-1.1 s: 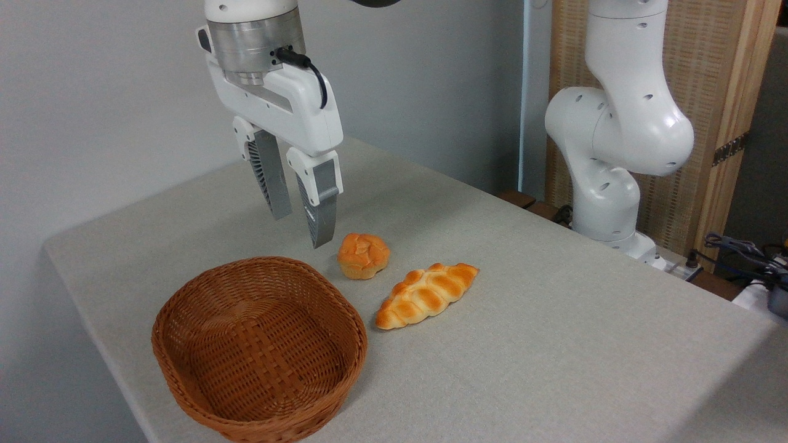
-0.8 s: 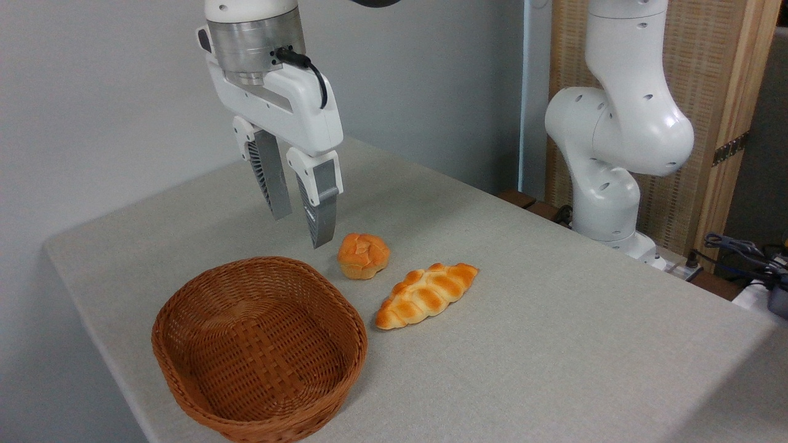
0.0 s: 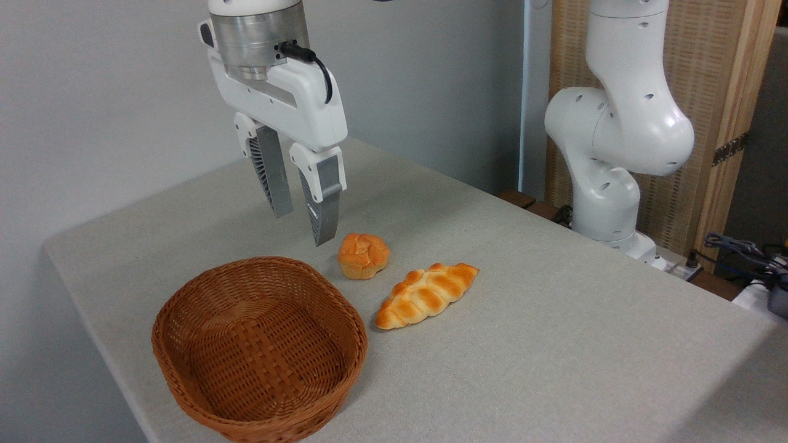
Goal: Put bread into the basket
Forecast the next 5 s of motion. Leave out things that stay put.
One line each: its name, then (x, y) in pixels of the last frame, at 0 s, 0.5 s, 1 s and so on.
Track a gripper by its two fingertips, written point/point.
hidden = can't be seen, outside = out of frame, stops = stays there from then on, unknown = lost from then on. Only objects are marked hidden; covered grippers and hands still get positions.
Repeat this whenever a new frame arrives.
long braided bread: (426, 295) (426, 295) (426, 295) (426, 295) (426, 295) (427, 295) (427, 289) (348, 303) (268, 316) (282, 345) (291, 353)
robot gripper with grey fingers: (283, 214)/(325, 242) (326, 215)/(367, 241) (400, 247)/(436, 272) (416, 278)/(447, 299) (416, 288)/(446, 310) (417, 288)/(443, 308) (420, 283)/(440, 299) (344, 295)/(362, 314) (267, 308)/(284, 330) (278, 336)/(297, 362) (278, 316)/(302, 349)

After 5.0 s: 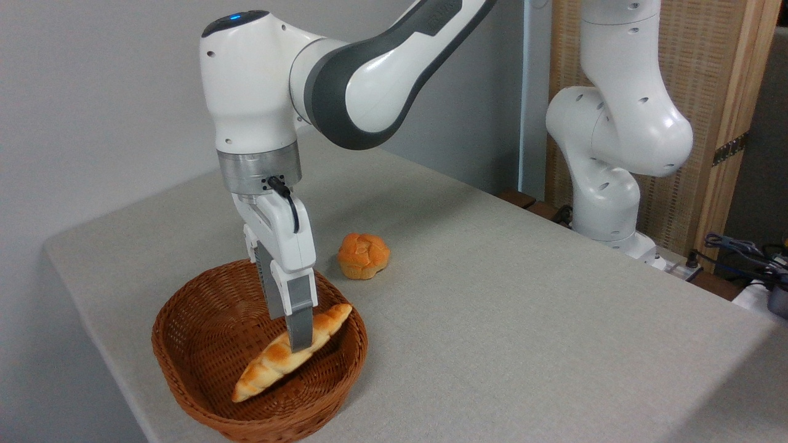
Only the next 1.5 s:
robot gripper with grey fingers: (278, 316)/(302, 349) (274, 304)/(304, 336) (278, 255)/(324, 283) (288, 215)/(335, 242)

